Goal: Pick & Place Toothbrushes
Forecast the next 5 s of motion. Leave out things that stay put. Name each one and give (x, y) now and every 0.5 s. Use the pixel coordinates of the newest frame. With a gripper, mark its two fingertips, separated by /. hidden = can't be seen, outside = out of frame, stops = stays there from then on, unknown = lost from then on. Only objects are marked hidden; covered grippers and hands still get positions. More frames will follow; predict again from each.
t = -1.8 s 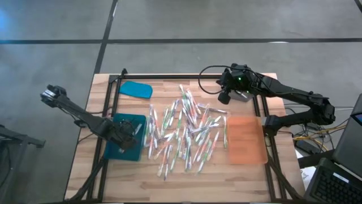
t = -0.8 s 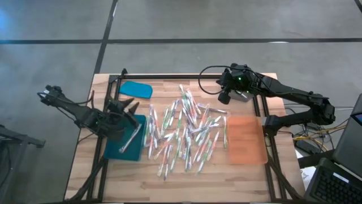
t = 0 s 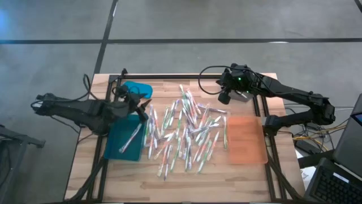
wrapped purple toothbrush: (213, 108) (213, 108) (213, 108) (213, 108) (213, 108) (213, 108) (213, 109) (217, 103) (221, 97) (231, 105) (241, 116)
robot's left gripper: (149, 94)/(152, 99) (161, 93)/(164, 98) (168, 96)/(170, 100) (172, 98)/(174, 102) stops
robot's right gripper: (216, 82)/(216, 82) (217, 90)/(217, 90) (215, 98)/(216, 97) (216, 110)/(217, 105) (215, 113)/(217, 108) (215, 112)/(215, 110) (215, 111)/(215, 111) (218, 104)/(218, 104) (222, 99)/(223, 99) (231, 111)/(232, 111) (244, 122)/(245, 122)

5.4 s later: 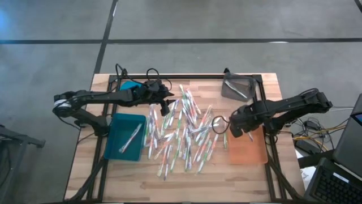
wrapped purple toothbrush: (244, 125) (250, 132) (251, 136) (248, 138) stops
robot's right gripper: (247, 129)/(247, 129) (255, 136)/(255, 136) (253, 139)/(254, 139) (252, 140)/(253, 140) (249, 141)/(254, 140) (243, 133)/(247, 132) (237, 120)/(239, 119) (228, 106)/(231, 103) (211, 96)/(214, 92) (209, 100)/(212, 98) (199, 98)/(201, 96)

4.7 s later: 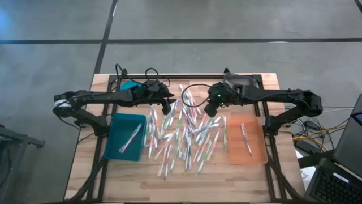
robot's left gripper: (174, 95)/(176, 100) (174, 95)/(176, 99) (173, 87)/(176, 92) stops
robot's right gripper: (206, 101)/(208, 99) (193, 97)/(195, 94) (181, 97)/(183, 94) (181, 96)/(183, 93) (183, 98)/(185, 95) (187, 101)/(190, 98) (187, 100)/(188, 99) (186, 96)/(186, 96) stops

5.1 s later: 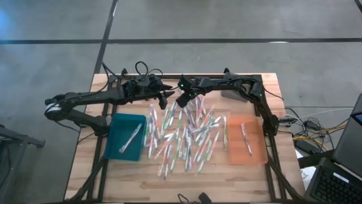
wrapped dark toothbrush: (187, 99) (188, 98) (181, 94) (179, 97) (185, 104) (189, 103) (190, 103) (190, 102) (190, 101) (191, 97) (210, 86)
robot's right gripper: (185, 98)/(187, 96) (188, 97)/(188, 97) (178, 93)/(178, 93) (177, 102)/(177, 102) (184, 109)/(184, 108) (189, 101)/(189, 101) (188, 102)/(190, 100) (186, 100)/(189, 96) (188, 101)/(189, 99) (185, 97)/(185, 97) (208, 85)/(208, 85)

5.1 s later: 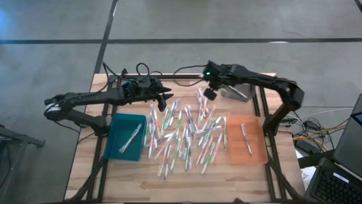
wrapped dark toothbrush: (215, 83) (232, 83) (237, 84) (238, 86) (238, 88) (238, 88) (238, 88) (238, 88) (238, 88) hidden hidden
robot's left gripper: (171, 90)/(173, 94) (171, 89)/(174, 94) (172, 88)/(174, 93) (172, 88)/(174, 93) (172, 88)/(174, 93) (172, 88)/(174, 93) (171, 89)/(174, 94) (169, 103)/(170, 107) (166, 122)/(168, 127) (160, 129)/(163, 132) (157, 132)/(160, 135)
robot's right gripper: (213, 84)/(213, 84) (232, 83)/(233, 83) (238, 86)/(238, 86) (237, 86)/(237, 86) (237, 88)/(238, 87) (237, 87)/(239, 83) (234, 85)/(238, 81) (229, 89)/(230, 86) (223, 88)/(224, 87) (219, 88)/(221, 85) (216, 92)/(218, 89)

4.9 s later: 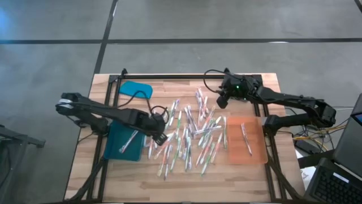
wrapped white-headed toothbrush: (152, 142) (152, 142) (152, 142) (152, 142) (152, 142) (151, 142) (150, 142) (155, 139) (149, 132) (136, 130) (127, 133)
robot's left gripper: (158, 132)/(161, 135) (151, 130)/(155, 133) (151, 128)/(155, 131) (153, 127)/(159, 129) (153, 128)/(158, 131) (151, 128)/(156, 130) (153, 128)/(155, 129) (159, 128)/(161, 129) (162, 118)/(164, 119) (145, 115)/(147, 116) (135, 120)/(137, 121)

